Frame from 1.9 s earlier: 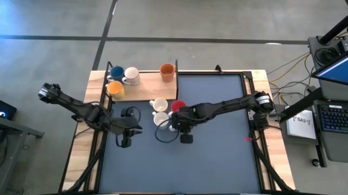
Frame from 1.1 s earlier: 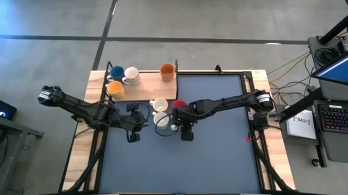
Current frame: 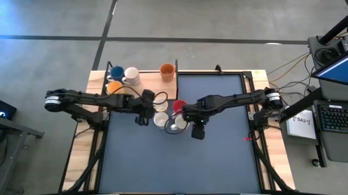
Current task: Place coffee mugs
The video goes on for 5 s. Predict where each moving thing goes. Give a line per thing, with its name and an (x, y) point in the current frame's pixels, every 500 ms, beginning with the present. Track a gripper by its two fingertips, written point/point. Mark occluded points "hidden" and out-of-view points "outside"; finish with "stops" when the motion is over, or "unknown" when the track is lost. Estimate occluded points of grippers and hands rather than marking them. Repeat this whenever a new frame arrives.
robot's left gripper: (155, 107)/(153, 111) (157, 108)/(156, 110) (157, 107)/(157, 109) (158, 107)/(158, 109) (158, 110)/(158, 110) (151, 106)/(151, 106) (138, 98)/(138, 98) (134, 96)/(134, 96) (133, 94)/(133, 95) stops
robot's right gripper: (195, 129)/(196, 125) (201, 128)/(202, 124) (204, 127)/(205, 123) stops

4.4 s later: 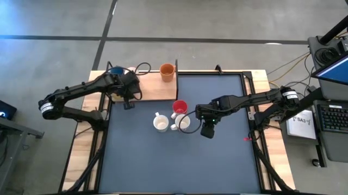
pale green mug: (161, 123) (161, 123) (161, 123) (161, 123) (161, 123) (161, 123) (160, 119) (159, 107) (155, 91) (151, 79) (151, 77)
robot's left gripper: (133, 95)/(133, 95) (133, 93)/(133, 96) (140, 96)/(141, 99) (154, 121)/(153, 124) (158, 127)/(157, 130) (159, 130)/(159, 131) (160, 127)/(159, 127) (157, 110)/(157, 110) (151, 90)/(151, 90) (150, 83)/(150, 83) (150, 82)/(150, 82)
robot's right gripper: (204, 128)/(205, 124) (204, 128)/(205, 124) (204, 128)/(205, 124) (206, 128)/(207, 124) (210, 133)/(211, 128) (209, 133)/(210, 129) stops

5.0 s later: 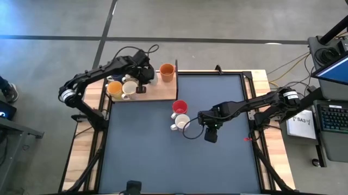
robot's left gripper: (150, 82)/(150, 82) (150, 81)/(150, 81) (150, 80)/(150, 82) (152, 82)/(152, 84) (155, 102)/(154, 104) (160, 114)/(159, 117) (170, 119)/(169, 122) (175, 122)/(173, 125) (176, 124)/(175, 127) (179, 129)/(177, 131) (176, 130)/(176, 130)
robot's right gripper: (207, 133)/(208, 129) (207, 133)/(208, 129) (207, 133)/(208, 129) (206, 133)/(207, 129) (202, 129)/(202, 124) (197, 127)/(197, 123) (191, 127)/(191, 122) (191, 128)/(191, 124) (188, 128)/(188, 124) stops

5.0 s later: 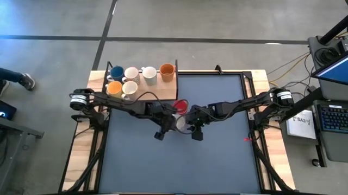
white patterned mug: (182, 123) (164, 111) (153, 94) (150, 92) (147, 90) (146, 90) (145, 90) hidden (145, 90) stops
robot's left gripper: (176, 130)/(176, 130) (163, 118)/(163, 118) (154, 100)/(154, 100) (151, 96)/(151, 96) (149, 95)/(149, 95) (147, 94)/(147, 95) (151, 91)/(151, 93) (161, 108)/(161, 110) (169, 110)/(168, 112) (173, 108)/(172, 111) (174, 105)/(173, 109)
robot's right gripper: (187, 129)/(187, 125) (187, 129)/(187, 125) (187, 129)/(187, 125) (187, 129)/(187, 125) (187, 130)/(187, 125) (187, 130)/(187, 125) (187, 130)/(187, 125) (186, 121)/(187, 117) (185, 115)/(186, 111) stops

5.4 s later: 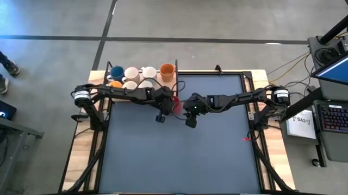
red mug with white handle: (173, 105) (168, 106) (163, 106) (164, 106) (164, 106) (165, 101) (165, 94) (165, 89) stops
robot's left gripper: (174, 110)/(173, 112) (168, 111)/(168, 111) (164, 112)/(164, 113) (163, 110)/(163, 113) (163, 112)/(163, 113) (165, 105)/(165, 105) (164, 94)/(164, 95) (165, 95)/(165, 96) (165, 94)/(165, 96) (165, 91)/(165, 93) (159, 90)/(159, 92)
robot's right gripper: (183, 114)/(184, 110) (183, 114)/(184, 110) (183, 114)/(184, 110) (183, 114)/(184, 110) (183, 114)/(184, 110) (183, 114)/(184, 110) (183, 114)/(184, 110) (183, 114)/(184, 110) (183, 114)/(184, 110) (184, 118)/(185, 114) (194, 118)/(195, 114)

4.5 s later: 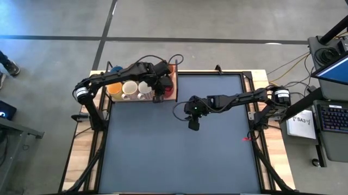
robot's left gripper: (165, 91)/(165, 93) (159, 90)/(159, 92) (139, 97)/(139, 99) (132, 105)/(132, 107) (136, 109)/(136, 111) stops
robot's right gripper: (184, 118)/(185, 114) (194, 118)/(195, 114) (202, 110)/(204, 106) (206, 109)/(207, 105) (206, 109)/(207, 106) (208, 106)/(209, 102) (209, 106)/(210, 102) (210, 107)/(212, 104) (210, 108)/(212, 104) (211, 106)/(212, 103) (218, 100)/(219, 96)

